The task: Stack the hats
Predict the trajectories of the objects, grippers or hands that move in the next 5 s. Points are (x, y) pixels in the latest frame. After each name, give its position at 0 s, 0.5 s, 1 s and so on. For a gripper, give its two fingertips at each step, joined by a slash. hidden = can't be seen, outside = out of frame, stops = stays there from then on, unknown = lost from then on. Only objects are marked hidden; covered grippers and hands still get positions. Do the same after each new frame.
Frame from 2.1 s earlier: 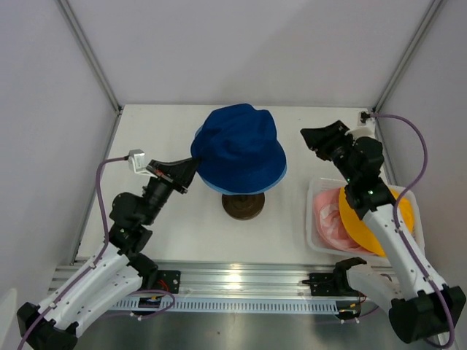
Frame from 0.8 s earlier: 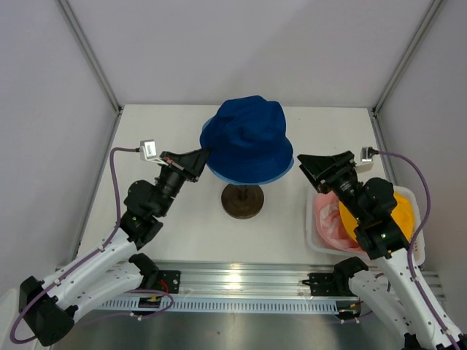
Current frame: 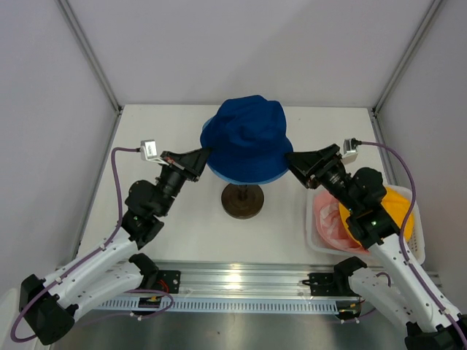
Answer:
yellow bucket hat: (375, 219) (375, 219) (375, 219) (375, 219) (375, 219) (375, 219) (375, 219) (374, 217) (373, 195) (338, 118) (293, 59)
robot's left gripper: (209, 147)/(209, 147) (209, 147)/(209, 147) (207, 149)/(207, 149) (206, 150)/(206, 150) (208, 162)/(212, 162) (160, 164)/(179, 163) (165, 171)/(188, 169) (163, 171)/(186, 170) (164, 170)/(187, 169) stops
robot's right gripper: (285, 153)/(287, 162) (283, 156)/(283, 156) (284, 164)/(284, 164) (284, 161)/(284, 161) (299, 150)/(307, 155) (361, 162)/(380, 183) (387, 192)/(403, 219) (377, 200)/(386, 215) (387, 182)/(387, 182) (364, 102)/(364, 102) (310, 25)/(310, 25)

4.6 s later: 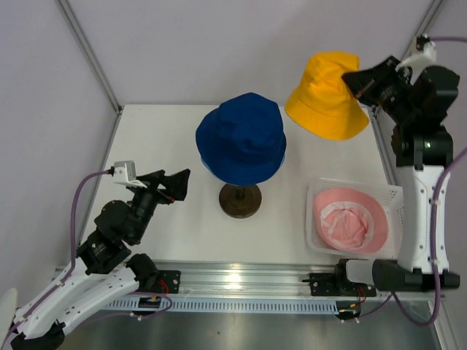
yellow bucket hat: (328, 97) (280, 46) (244, 107) (252, 123) (247, 127) (248, 127) stops
robot's left gripper: (164, 170)/(187, 169) (164, 168)/(188, 166) (152, 169)/(175, 166) (151, 158)/(175, 154) (169, 145)/(188, 142) (186, 145)/(191, 138) (209, 142)/(208, 132) (205, 141)/(201, 132) (210, 139)/(208, 129) stops
robot's right gripper: (344, 75)/(344, 75) (308, 18)/(308, 18) (255, 80)/(255, 80) (269, 107)/(269, 107) (261, 121)/(274, 116) (313, 97)/(339, 99) (313, 111)/(327, 123) (306, 108)/(313, 119) (292, 109)/(298, 119) (291, 113)/(295, 120) (293, 118)/(293, 118)

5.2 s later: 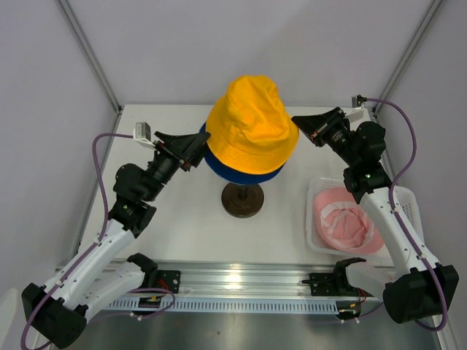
dark blue bucket hat: (245, 138) (245, 138) (245, 138) (244, 140) (239, 142) (232, 138) (229, 133) (228, 130) (232, 129) stops
light blue bucket hat: (244, 142) (244, 142) (244, 143) (244, 144) (239, 145) (231, 142) (228, 138) (228, 135) (231, 134) stops
yellow bucket hat: (252, 126) (253, 128) (254, 129) (253, 132) (246, 135) (235, 131) (232, 126) (231, 122) (235, 121) stops
wooden hat stand: (243, 180) (243, 180) (243, 180) (243, 180) (241, 179) (237, 176) stops
robot's left gripper: (211, 139)/(208, 132) (210, 137)/(207, 132) (215, 134)/(215, 134) (210, 136)/(210, 136) (198, 147)/(198, 147) (197, 147)/(197, 147) (202, 153)/(202, 153) (202, 150)/(202, 150) (211, 147)/(211, 147) (214, 150)/(214, 150) (215, 151)/(215, 151)
robot's right gripper: (294, 118)/(294, 118) (293, 119)/(293, 119) (294, 119)/(294, 119) (297, 126)/(297, 126) (289, 126)/(289, 126) (272, 115)/(272, 115) (258, 109)/(258, 109) (287, 99)/(292, 109) (300, 130)/(298, 143) (279, 135)/(278, 148) (274, 139)/(274, 139)

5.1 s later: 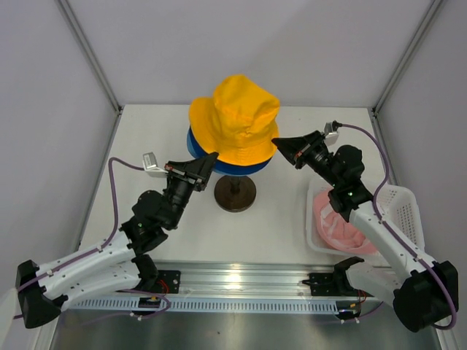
dark blue bucket hat: (232, 130) (227, 132) (224, 124) (223, 120) (223, 119) (223, 119) (223, 119) (221, 120) (220, 120) stops
light blue bucket hat: (231, 136) (226, 137) (223, 131) (223, 128) (223, 127) (223, 127) (223, 127) (221, 128) (220, 128) stops
yellow bucket hat: (235, 122) (229, 126) (226, 119) (224, 116) (224, 114) (224, 114) (224, 114) (221, 118) (219, 117) stops
wooden hat stand: (235, 174) (233, 174) (228, 171) (228, 169) (228, 168) (228, 168) (228, 168) (227, 167) (225, 166) stops
robot's left gripper: (216, 153)/(216, 153) (208, 159)/(208, 159) (181, 147)/(189, 144) (148, 118)/(157, 112) (181, 121)/(189, 116) (177, 119)/(184, 112) (185, 112)/(187, 110) (186, 125)/(186, 125) (185, 132)/(185, 132) (188, 132)/(188, 132) (186, 140)/(186, 139)
robot's right gripper: (273, 140)/(273, 140) (267, 143)/(267, 143) (261, 133)/(261, 133) (259, 125)/(259, 125) (258, 122)/(258, 122) (257, 122)/(258, 122) (257, 122)/(257, 122) (257, 121)/(257, 121) (253, 118)/(253, 118) (251, 117)/(251, 117) (267, 106)/(274, 112)

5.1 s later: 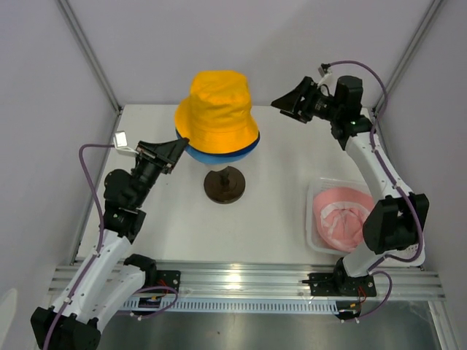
pink bucket hat: (350, 220) (350, 220) (350, 220) (350, 220) (350, 220) (350, 220) (349, 220) (348, 220) (365, 198) (347, 139) (287, 64)
robot's left gripper: (185, 141)/(186, 138) (164, 155)/(174, 155) (181, 178)/(196, 177) (186, 182)/(201, 184) (190, 183)/(205, 185) (192, 184)/(207, 185) (192, 183)/(207, 183) (192, 183)/(208, 182) (188, 182)/(204, 182) (183, 180)/(199, 180) (178, 176)/(194, 176)
robot's right gripper: (273, 103)/(281, 110) (329, 128)/(348, 143) (391, 190)/(406, 217) (379, 192)/(394, 215) (380, 190)/(386, 216) (393, 183)/(379, 207) (392, 198)/(371, 217) (383, 216)/(377, 221) (385, 194)/(385, 194) (359, 93)/(359, 93) (284, 16)/(284, 16)

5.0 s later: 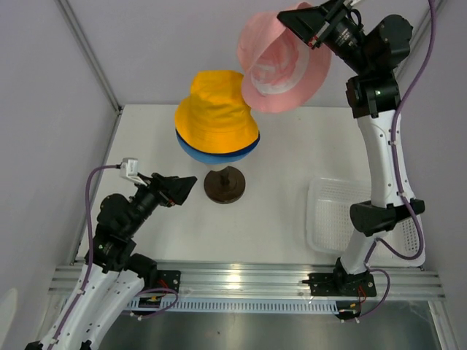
pink bucket hat: (283, 58) (266, 42) (259, 37) (248, 35) (225, 49) (204, 60) (214, 93) (220, 99) stops
robot's left gripper: (178, 176)/(195, 177) (182, 172)/(197, 175) (182, 167)/(196, 171) (181, 163)/(195, 167) (180, 162)/(194, 167) (177, 161)/(191, 165) (174, 159)/(190, 162) (166, 153)/(181, 152) (160, 134)/(172, 129) (172, 120)/(174, 109) (175, 119)/(176, 107)
robot's right gripper: (281, 13)/(281, 13) (246, 2)/(246, 2) outside outside (194, 38)/(194, 38) (195, 59)/(195, 59) (220, 112)/(220, 112) (234, 132)/(237, 132) (253, 129)/(268, 132) (287, 95)/(297, 106) (270, 94)/(274, 104)

